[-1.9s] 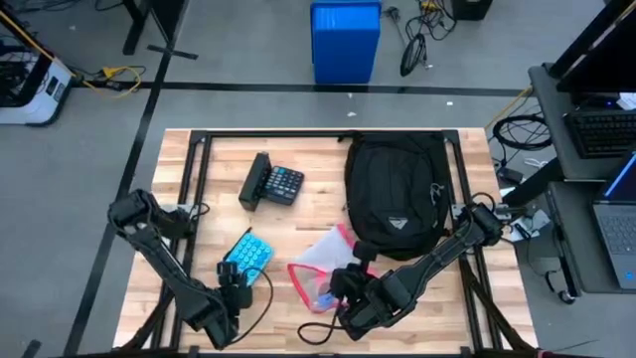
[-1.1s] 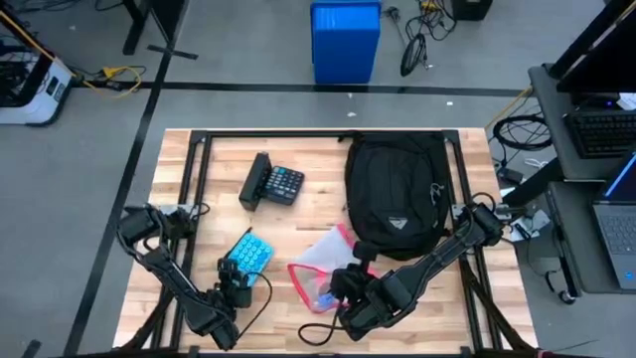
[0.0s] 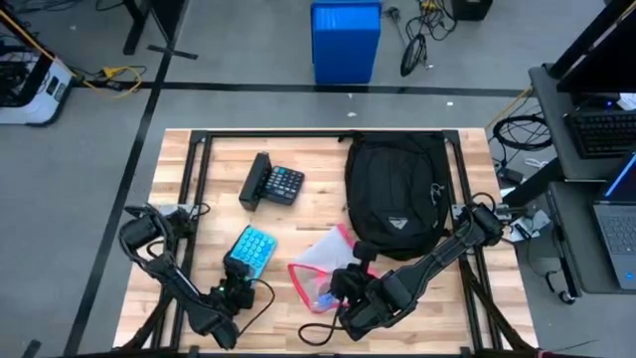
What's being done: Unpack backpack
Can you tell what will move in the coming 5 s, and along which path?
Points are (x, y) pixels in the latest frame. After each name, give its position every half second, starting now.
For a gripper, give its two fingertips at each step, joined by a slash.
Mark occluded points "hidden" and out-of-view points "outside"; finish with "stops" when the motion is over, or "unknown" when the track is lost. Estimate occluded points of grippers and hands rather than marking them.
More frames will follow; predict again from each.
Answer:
light blue calculator: (249, 255) (249, 255) (251, 253) (254, 253) (258, 262) (261, 277) (266, 289) (280, 301) (313, 288) (329, 270) (331, 261)
left gripper: (237, 270)/(242, 275) (237, 268)/(242, 274) (239, 267)/(244, 273) (244, 267)/(248, 273) (248, 276)/(252, 282) (250, 290)/(254, 296) (254, 301)/(258, 307) (270, 315)/(274, 321) (304, 300)/(308, 306) (320, 281)/(324, 288) (318, 271)/(325, 281)

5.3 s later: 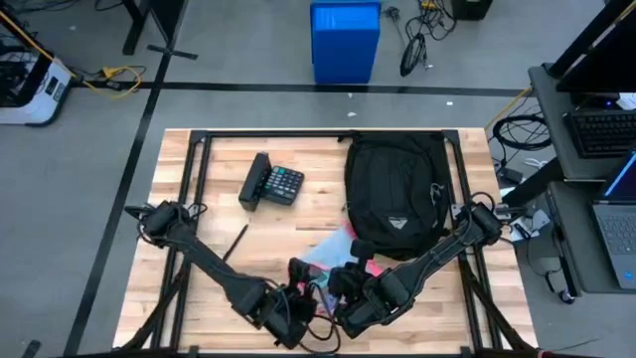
left gripper: (311, 268)/(320, 284) (297, 294)/(303, 301) (311, 280)/(316, 285) (323, 275)/(327, 279) (324, 273)/(329, 277) (302, 269)/(308, 277) (264, 260)/(274, 272) (234, 248)/(249, 264) (220, 237)/(240, 251) (215, 232)/(235, 244) (220, 236)/(238, 247)

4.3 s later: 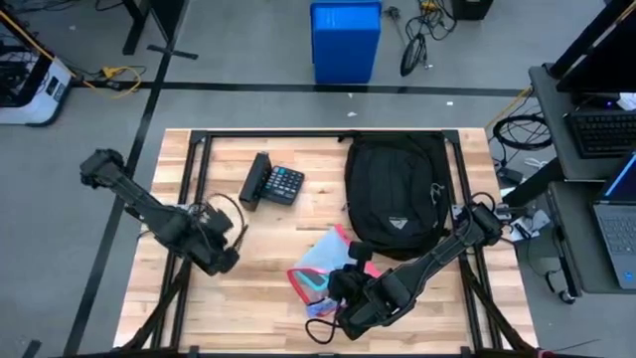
black pen: (235, 244) (235, 244) (235, 244) (235, 244) (237, 246) (250, 263) (269, 287) hidden hidden hidden hidden
small purple packet: (322, 306) (322, 306) (322, 306) (322, 306) (322, 306) (322, 306) (322, 306) (320, 302) (318, 297) (315, 292) (315, 291)
left gripper: (213, 230)/(234, 243) (218, 234)/(237, 246) (223, 239)/(240, 249) (229, 244)/(238, 250) (233, 248)/(238, 251) (246, 264)/(250, 267) (265, 287)/(269, 291) (283, 285)/(286, 290) (300, 278)/(302, 282) (317, 270)/(319, 275) (302, 269)/(304, 273)

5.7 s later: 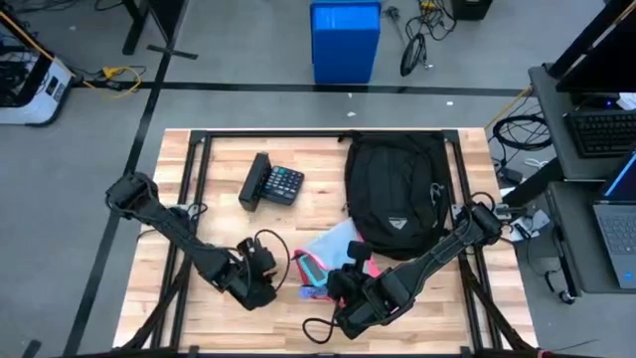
black pen: (283, 266) (285, 264) (288, 266) (281, 283) (284, 296) (304, 292) (311, 291) (304, 291) (315, 289) (328, 282) (325, 284)
left gripper: (272, 270)/(275, 273) (278, 265)/(281, 269) (285, 266)/(288, 270) (285, 280)/(288, 284) (288, 291)/(290, 295) (300, 291)/(302, 295) (306, 289)/(308, 293) (295, 291)/(297, 295) (306, 289)/(308, 293) (319, 282)/(321, 287) (305, 277)/(309, 290)

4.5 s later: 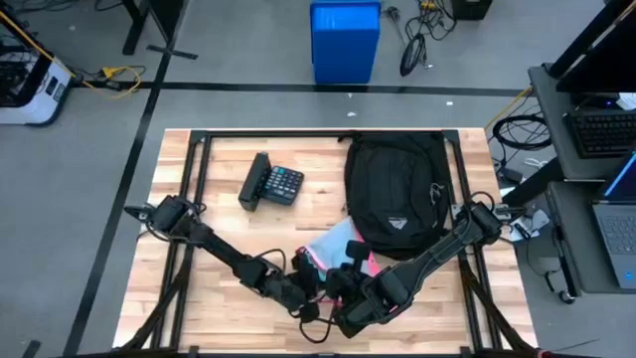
light blue calculator: (330, 260) (329, 260) (328, 260) (328, 260) (327, 260) (329, 262) (327, 264) (323, 266) stops
left gripper: (320, 281)/(322, 286) (303, 276)/(308, 291) (300, 273)/(305, 289) (300, 269)/(306, 287) (302, 268)/(308, 286) (312, 274)/(317, 291) (312, 280)/(317, 296) (297, 288)/(301, 302) (289, 292)/(295, 305) (297, 290)/(303, 301) (301, 288)/(306, 298)

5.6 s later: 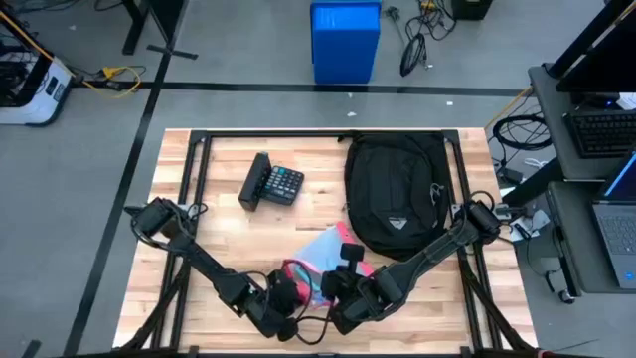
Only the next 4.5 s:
light blue calculator: (319, 266) (323, 266) (333, 261) stops
left gripper: (297, 288)/(301, 296) (300, 277)/(304, 283) (316, 271)/(320, 276) (308, 281)/(312, 287) (294, 283)/(298, 289) (299, 273)/(303, 279) (312, 268)/(316, 273) (304, 265)/(308, 271) (301, 272)/(305, 278) (297, 278)/(301, 284)

